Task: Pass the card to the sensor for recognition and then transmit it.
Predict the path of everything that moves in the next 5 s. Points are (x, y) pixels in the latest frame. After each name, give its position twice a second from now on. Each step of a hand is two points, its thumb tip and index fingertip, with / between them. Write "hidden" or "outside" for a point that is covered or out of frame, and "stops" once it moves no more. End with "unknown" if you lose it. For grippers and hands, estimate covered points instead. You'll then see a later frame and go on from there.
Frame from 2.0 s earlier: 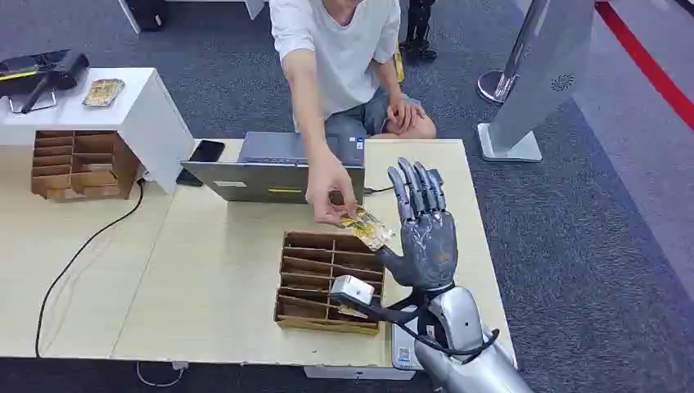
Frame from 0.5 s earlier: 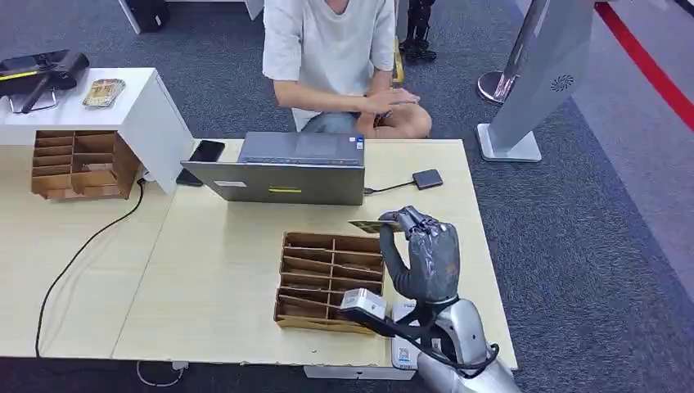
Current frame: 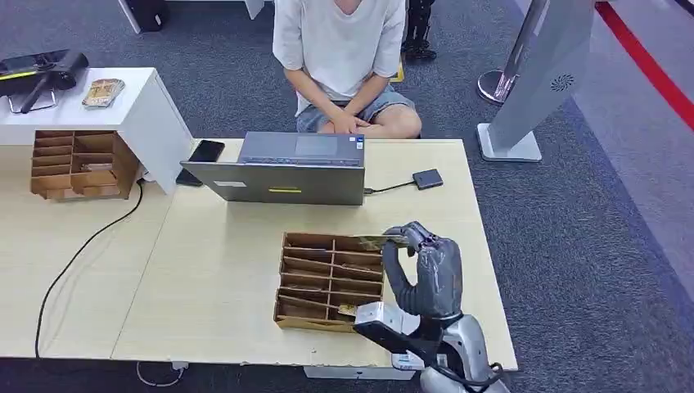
yellow picture card: (380, 241) (395, 282) (405, 292) (412, 302) (417, 314) (419, 325) (419, 330) (419, 329) (416, 324) (413, 320) (413, 319)
robot hand: (388, 245)/(386, 232) (407, 286)/(406, 273) (416, 294)/(416, 281) (422, 304)/(422, 291) (426, 314)/(426, 303) (431, 325)/(431, 311) (430, 329)/(432, 315) (427, 328)/(430, 313) (420, 325)/(424, 310) (413, 322)/(419, 308) (414, 320)/(418, 307)

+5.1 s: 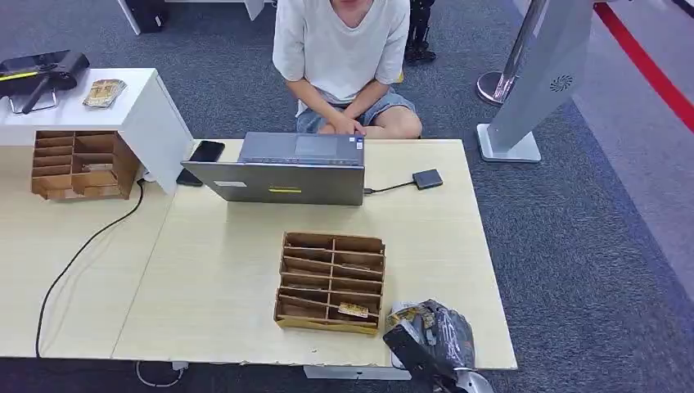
yellow picture card: (413, 319) (425, 309) (428, 288) (424, 260) (403, 230) (386, 208) (366, 200) (343, 173) (329, 124) (343, 121) (358, 122)
robot hand: (414, 320)/(418, 307) (428, 311)/(432, 298) (435, 292)/(436, 279) (435, 265)/(434, 253) (415, 234)/(413, 221) (393, 211)/(396, 197) (366, 214)/(381, 177) (342, 225)/(373, 163) (336, 243)/(377, 167) (351, 274)/(382, 188) (346, 296)/(385, 211)
human hand on the left: (355, 122)/(354, 135) (355, 122)/(354, 135) (354, 119)/(354, 132) (347, 106)/(357, 121) (334, 128)/(359, 142) (336, 186)/(361, 191) (329, 203)/(349, 209) (316, 179)/(330, 185) (314, 130)/(324, 131) (340, 119)/(347, 127) (355, 118)/(363, 126)
human hand on the right: (333, 126)/(336, 135) (333, 126)/(336, 135) (332, 126)/(335, 135) (327, 127)/(330, 136) (333, 128)/(335, 137) (334, 131)/(337, 138) (333, 131)/(337, 139) (334, 131)/(336, 139) (336, 128)/(336, 137) (339, 123)/(335, 132) (349, 121)/(347, 132)

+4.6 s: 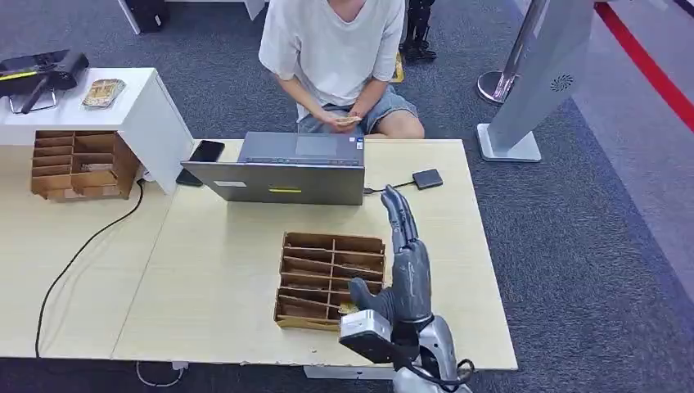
yellow picture card: (347, 120) (362, 122) (371, 123) stops
robot hand: (355, 282)/(384, 193) (342, 301)/(385, 218) (336, 309)/(384, 232) (338, 303)/(378, 231) (342, 300)/(374, 231) (346, 298)/(371, 232) (349, 296)/(368, 232) (352, 290)/(363, 242) (353, 285)/(357, 252) stops
human hand on the left: (347, 116)/(354, 126) (358, 118)/(366, 126) (364, 120)/(374, 127) stops
human hand on the right: (339, 122)/(335, 131) (352, 120)/(351, 132) (362, 120)/(361, 132) stops

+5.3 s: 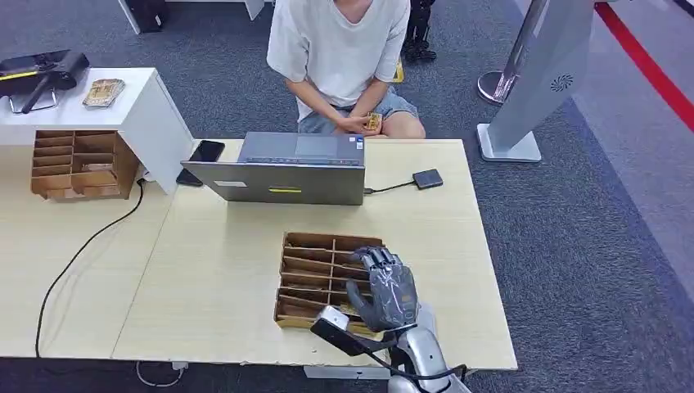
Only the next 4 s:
yellow picture card: (371, 122) (371, 122) (371, 122) (362, 108) (350, 91) (343, 94) (337, 111) (333, 124) (325, 137)
yellow picture card: (355, 273) (356, 273) (357, 273) (345, 264) (330, 254) (337, 258) (358, 272) (367, 278) (367, 278)
robot hand: (350, 283)/(351, 256) (350, 279)/(350, 260) (350, 274)/(349, 264) (349, 268)/(347, 261) (348, 262)/(344, 256) (354, 245)/(348, 241) (364, 221)/(356, 218) (369, 212)/(360, 208) (366, 232)/(357, 228)
human hand on the left: (367, 118)/(376, 130) (367, 118)/(376, 130) (367, 118)/(376, 130) (357, 102)/(369, 117) (344, 81)/(360, 101) (336, 83)/(354, 104) (331, 101)/(349, 119) (328, 111)/(342, 133) (327, 129)/(336, 153)
human hand on the right: (365, 117)/(363, 132) (365, 117)/(363, 132) (365, 117)/(363, 132) (354, 122)/(353, 134) (341, 127)/(341, 137) (335, 130)/(336, 138) stops

